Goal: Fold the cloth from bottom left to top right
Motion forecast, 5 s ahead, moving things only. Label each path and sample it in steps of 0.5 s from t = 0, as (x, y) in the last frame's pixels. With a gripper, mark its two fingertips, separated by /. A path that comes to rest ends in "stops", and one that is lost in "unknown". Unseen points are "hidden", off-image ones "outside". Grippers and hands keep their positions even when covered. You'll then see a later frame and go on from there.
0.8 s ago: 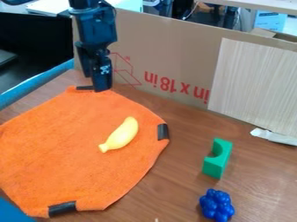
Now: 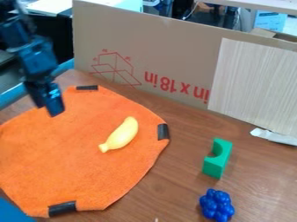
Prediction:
orange cloth: (77, 151) (77, 151) (77, 151) (77, 151) (76, 151) (82, 151) (88, 150) (97, 150) (104, 152) (109, 154) (109, 153)
black robot gripper: (40, 107)/(57, 115) (20, 121)/(32, 129) (0, 136)/(8, 143) (0, 139)/(2, 146) (0, 144)/(0, 147) (20, 130)/(22, 131) (39, 116)/(44, 116) (73, 109)/(79, 108) (108, 114)/(114, 113) (130, 123)/(139, 123) (130, 129)/(156, 132)

